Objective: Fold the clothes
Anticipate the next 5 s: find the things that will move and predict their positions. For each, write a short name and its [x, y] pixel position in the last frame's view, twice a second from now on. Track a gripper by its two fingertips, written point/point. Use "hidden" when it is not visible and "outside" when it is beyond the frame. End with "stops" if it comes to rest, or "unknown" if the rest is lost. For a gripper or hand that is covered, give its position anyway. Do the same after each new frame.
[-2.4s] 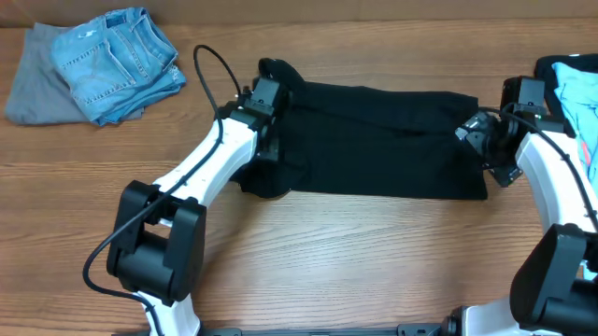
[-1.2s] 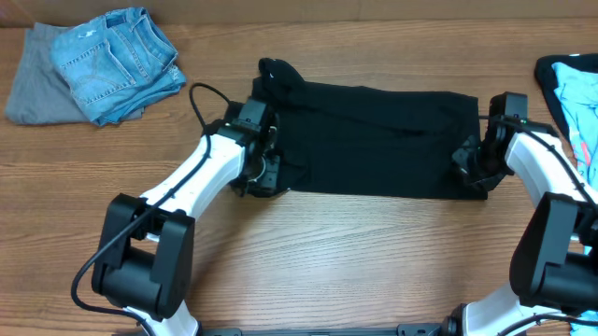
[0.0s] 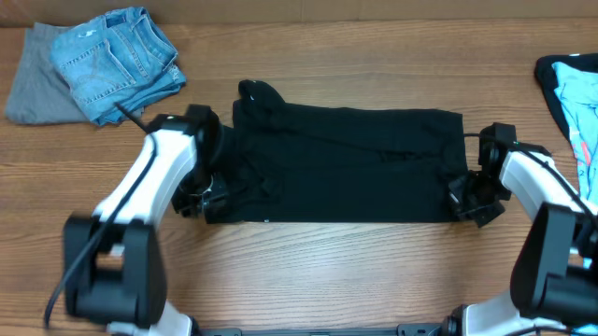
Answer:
robot's left gripper: [197, 217]/[213, 211] [211, 181]/[248, 170] [255, 178]/[282, 174] [273, 163]/[273, 163] [249, 143]/[289, 142] [243, 103]/[286, 106] [241, 79]/[278, 83] [255, 119]/[290, 116] [273, 118]/[274, 117] stops
robot's right gripper: [457, 215]/[457, 215] [451, 167]/[481, 202] [449, 169]/[481, 203] [454, 174]/[482, 203] [454, 173]/[487, 206] [452, 169]/[486, 202] [459, 123]/[493, 154] [447, 136]/[479, 166] [446, 139]/[476, 167] [446, 124]/[474, 147] [444, 127]/[465, 140]

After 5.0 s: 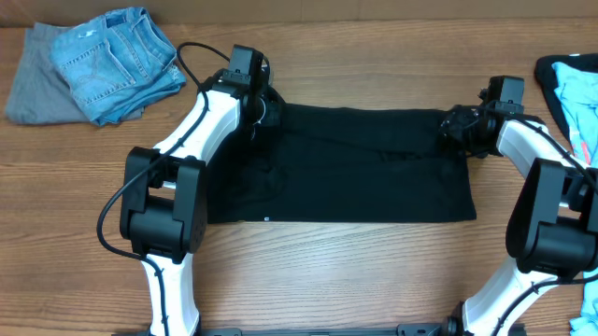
robot's left gripper: [273, 118]/[274, 118] [273, 119]/[273, 119] [273, 120]/[273, 120] [273, 120]/[273, 120] [273, 119]/[273, 119] [268, 118]/[268, 118] [248, 119]/[274, 119] [263, 124]/[290, 125] [269, 117]/[287, 119] [258, 120]/[283, 124] [264, 112]/[286, 115]
robot's right gripper: [443, 126]/[465, 140] [444, 132]/[466, 143] [445, 121]/[471, 131] [438, 131]/[460, 139] [449, 138]/[450, 138] [460, 139]/[460, 139] [460, 134]/[460, 134] stops

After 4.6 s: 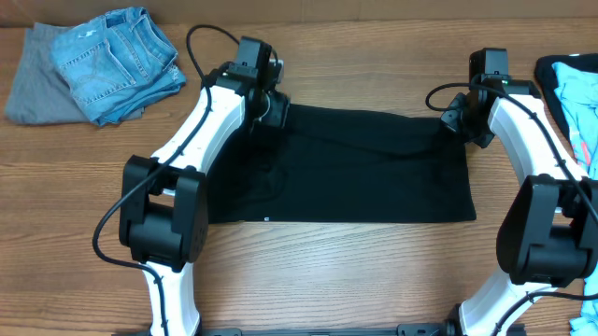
black shirt: [332, 165] [332, 165] [332, 165] [332, 166] [331, 170] [331, 176] [327, 181] stops
robot's left gripper: [261, 111]/[285, 115] [265, 114]/[287, 118] [272, 115]/[287, 118] [280, 124]/[280, 124] [271, 116]/[271, 116] [257, 144]/[257, 144] [242, 168]/[242, 168] [236, 190]/[237, 190] [220, 212]/[240, 214] [269, 161]/[273, 161] [270, 176]/[270, 176]
robot's right gripper: [459, 131]/[460, 131] [459, 131]/[460, 131] [459, 132]/[460, 132] [459, 131]/[460, 131] [460, 135]/[461, 135] [474, 143]/[474, 143] [472, 167]/[472, 167] [470, 179]/[470, 179] [455, 179]/[481, 197] [455, 166]/[466, 174] [439, 184]/[443, 187]

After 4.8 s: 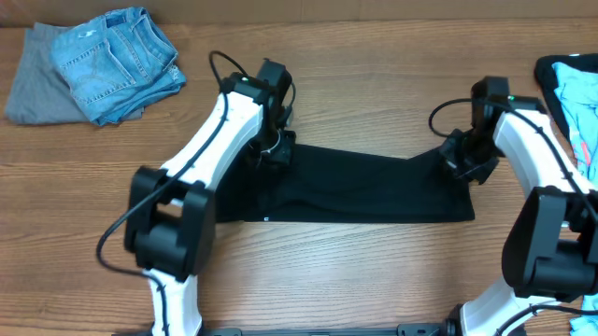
black shirt: [325, 184] [325, 184] [312, 186] [299, 187] stops
robot's left gripper: [276, 168]/[276, 168] [247, 178]/[247, 178] [209, 190]/[209, 190] [163, 188]/[164, 188] [163, 174]/[167, 172] [243, 159]/[243, 159] [218, 178]/[218, 178] [176, 179]/[176, 179] [159, 170]/[165, 167] [144, 170]/[183, 145] [148, 170]/[186, 145]
robot's right gripper: [444, 173]/[451, 179] [438, 190]/[439, 191] [438, 191]/[438, 192] [442, 182]/[443, 182] [447, 148]/[485, 177] [444, 177]/[451, 183] [435, 199]/[439, 203] [436, 202]/[436, 202] [444, 166]/[468, 187] [444, 165]/[478, 193] [422, 177]/[453, 203]

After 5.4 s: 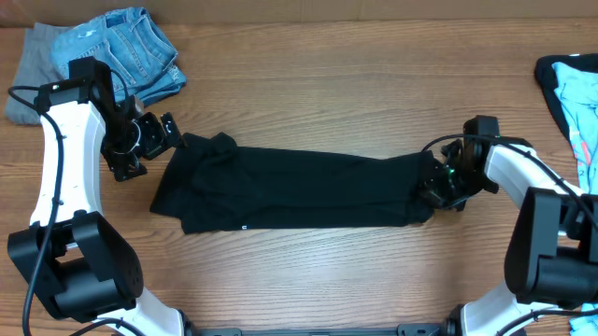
black shirt: [295, 187] [307, 189] [301, 189] [287, 189] [282, 189] stops
robot's left gripper: [148, 171]/[186, 146] [149, 172]/[187, 147] [155, 170]/[194, 147] [158, 170]/[197, 147] [158, 171]/[197, 147] [158, 172]/[197, 149] [159, 175]/[199, 151] [168, 173]/[209, 152] stops
robot's right gripper: [412, 194]/[420, 200] [443, 202]/[444, 203] [418, 185]/[420, 186] [371, 192]/[373, 192] [353, 189]/[354, 189] [325, 197]/[349, 202] [325, 180]/[350, 186] [335, 187]/[351, 191] [307, 204]/[319, 206] [311, 190]/[338, 196] [385, 154]/[428, 171]

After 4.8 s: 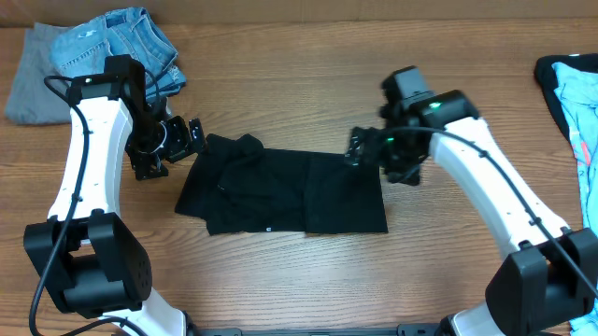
robot's left gripper: [169, 173]/[210, 153] [170, 174]/[211, 156] [178, 197]/[217, 179] [176, 185]/[215, 169] [164, 186]/[205, 172] [167, 189]/[207, 177] [178, 193]/[215, 183] [195, 190]/[227, 179] [179, 191]/[209, 178] [188, 192]/[214, 180] [202, 192]/[223, 182]
robot's right gripper: [351, 163]/[394, 177] [418, 145]/[461, 165] [438, 156]/[480, 178] [403, 182]/[439, 203] [399, 184]/[434, 205] [399, 186]/[434, 206] stops

